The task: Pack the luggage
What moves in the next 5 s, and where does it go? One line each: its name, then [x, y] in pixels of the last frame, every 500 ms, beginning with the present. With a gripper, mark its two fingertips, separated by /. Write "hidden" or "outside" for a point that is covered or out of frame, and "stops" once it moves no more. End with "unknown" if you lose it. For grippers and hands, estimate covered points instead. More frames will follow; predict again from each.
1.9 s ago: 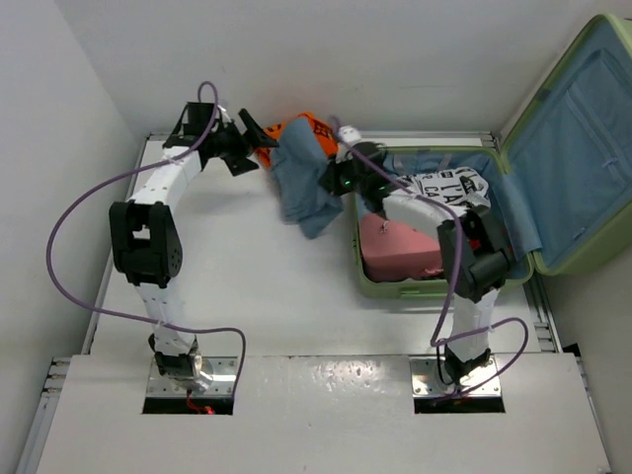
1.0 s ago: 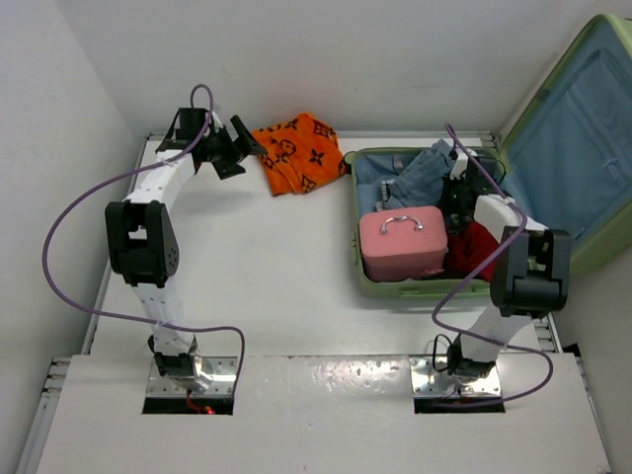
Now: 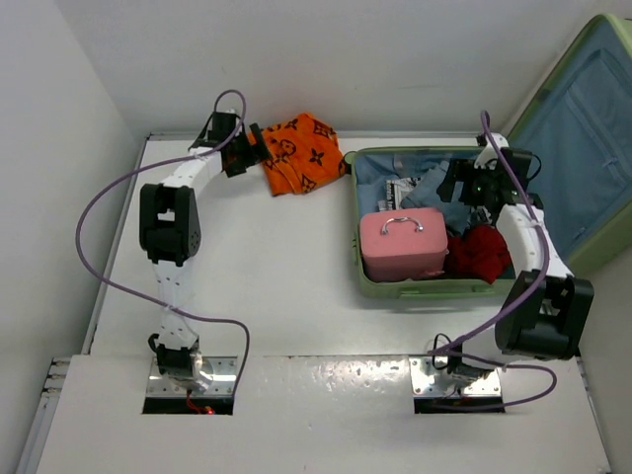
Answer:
orange patterned cloth: [299, 155] [299, 156] [299, 158] [298, 161] [290, 172] [282, 183] [279, 182] [291, 177] [321, 168] [351, 158] [375, 159]
robot's left gripper: [247, 169]/[272, 157] [272, 165]/[300, 161] [272, 169]/[300, 168] [282, 182]/[282, 182] [266, 200]/[266, 200] [280, 194]/[280, 193] [286, 191]/[286, 191] [287, 188]/[287, 188] [279, 196]/[279, 177] [233, 158]/[244, 142] [243, 173]/[254, 158]
robot's right gripper: [439, 189]/[468, 191] [415, 182]/[443, 177] [408, 184]/[435, 178] [366, 178]/[390, 176] [312, 198]/[338, 199] [299, 211]/[322, 222] [286, 193]/[305, 213] [284, 184]/[301, 204] [293, 188]/[294, 189] [318, 139]/[320, 139] [418, 177]/[419, 177]

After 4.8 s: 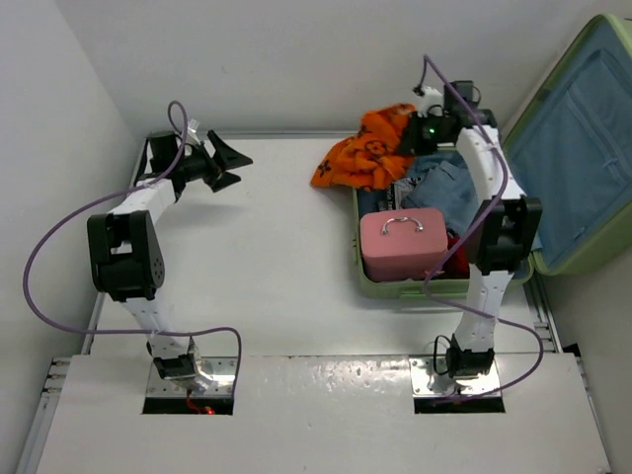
orange patterned cloth: [368, 152] [385, 169] [409, 187] [415, 187] stops
robot's left gripper: [240, 176]/[251, 160] [246, 175]/[258, 162] [252, 179]/[270, 173] [250, 175]/[271, 170] [245, 173]/[268, 168] [246, 172]/[269, 166] [244, 172]/[267, 166] [244, 171]/[268, 165] [248, 165]/[272, 161] stops
robot's right gripper: [396, 154]/[397, 154] [432, 204]/[433, 203] [460, 204]/[461, 202] [470, 199]/[480, 182] [480, 152]/[485, 148] [446, 166]/[449, 166] [436, 176]/[441, 175] [445, 124]/[462, 116] [554, 47]/[581, 39] outside outside

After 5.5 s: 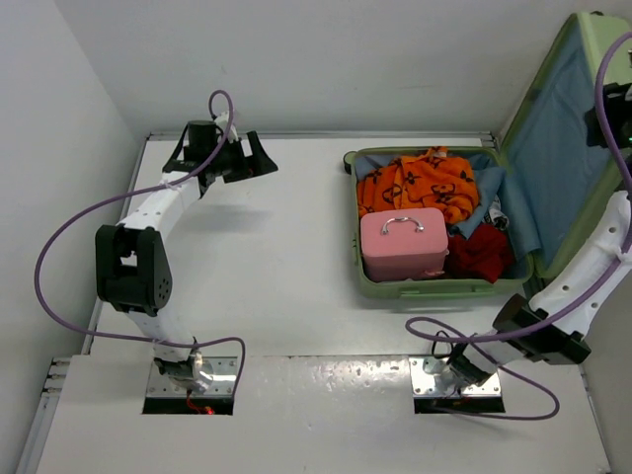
green hard-shell suitcase: [501, 182] [456, 190] [445, 203] [444, 203] [430, 203] [351, 186] [325, 174] [324, 174] [324, 174] [309, 178] [291, 187]
robot's left gripper: [251, 171]/[275, 166] [249, 170]/[273, 164] [243, 175]/[269, 170] [259, 183]/[285, 181] [243, 190]/[268, 183] [222, 189]/[240, 175] [182, 175]/[201, 161] [174, 187]/[198, 172] [184, 201]/[205, 184] [198, 202]/[214, 185] [185, 184]/[200, 166]
robot's right gripper: [587, 114]/[613, 108] [453, 126]/[461, 119] [475, 94]/[496, 90] [536, 195]/[564, 197] [528, 251]/[552, 253] [394, 266]/[402, 252] [324, 248]/[328, 225] [450, 177]/[472, 174] [452, 164]/[460, 168] [395, 176]/[399, 181] [341, 226]/[345, 229]

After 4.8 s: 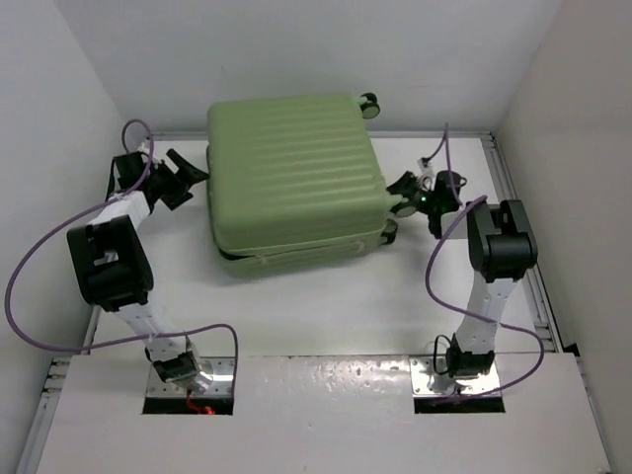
green hard-shell suitcase: [295, 182] [284, 199] [272, 205] [263, 205] [261, 205] [261, 204] [280, 208] [310, 212] [319, 201] [327, 187] [334, 184]
robot's left gripper: [191, 193]/[207, 174] [202, 178]/[218, 162] [202, 175]/[219, 162] [175, 159]/[199, 145] [146, 150]/[171, 139] [167, 214]/[189, 209] [197, 214]/[207, 212] [234, 210]/[247, 203] [215, 199]/[233, 188] [206, 200]/[225, 189] [235, 195]/[253, 189]
robot's right gripper: [369, 197]/[372, 201] [347, 244]/[351, 245] [360, 201]/[367, 201] [349, 201]/[356, 200] [371, 179]/[382, 177] [354, 229]/[356, 209] [327, 293]/[322, 271] [324, 290]/[321, 281] [337, 291]/[336, 281] [380, 269]/[381, 257] [378, 271]/[386, 255]

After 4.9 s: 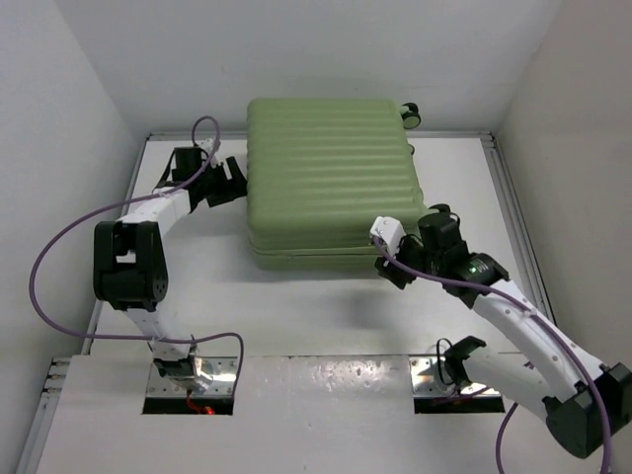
green hard-shell suitcase: [334, 184] [334, 184] [334, 184] [334, 184] [334, 184] [334, 184] [333, 184] [333, 185] [333, 184] [332, 181] [317, 168]
robot's left gripper: [235, 196]/[254, 189] [243, 200]/[255, 196] [253, 198]/[256, 196] [253, 198]/[256, 196] [253, 198]/[256, 196] [252, 198]/[256, 196] [249, 198]/[252, 196] [246, 201]/[249, 198] [244, 202]/[247, 200] [244, 204]/[247, 201] [238, 194]/[240, 191]
robot's right gripper: [378, 270]/[386, 254] [394, 273]/[403, 266] [396, 272]/[412, 267] [384, 269]/[400, 263] [395, 260]/[400, 258] [393, 256]/[393, 256] [402, 257]/[402, 257] [416, 256]/[416, 256] [426, 250]/[426, 250] [429, 238]/[429, 238] [434, 207]/[434, 207]

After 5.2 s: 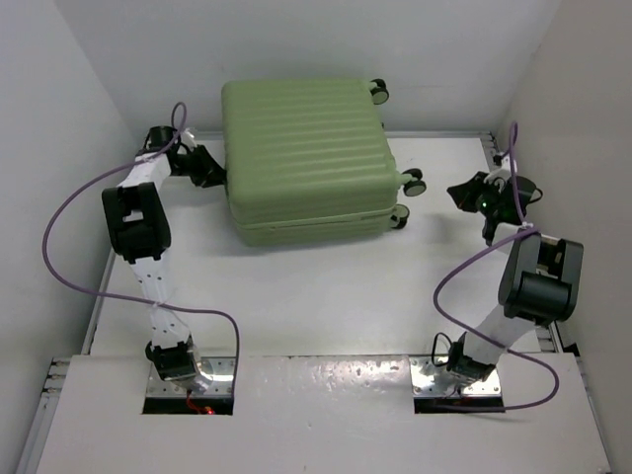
green hard-shell suitcase: [308, 161] [296, 159] [288, 157] stops
robot's left gripper: [225, 180]/[227, 178] [209, 172]/[212, 170] [210, 171]/[213, 169] [211, 171]/[213, 170] [211, 171]/[214, 169] [211, 171]/[213, 169] [211, 171]/[213, 169] [211, 171]/[213, 169] [211, 172]/[214, 170] [210, 172]/[213, 170] [208, 178]/[211, 177]
robot's right gripper: [449, 188]/[449, 188] [410, 202]/[424, 202] [385, 219]/[389, 213] [379, 208]/[380, 203] [376, 212]/[374, 210] [371, 217]/[369, 217] [364, 224]/[364, 225] [373, 219]/[373, 219] [388, 196]/[388, 196] [411, 158]/[408, 167] [403, 165]/[412, 171]

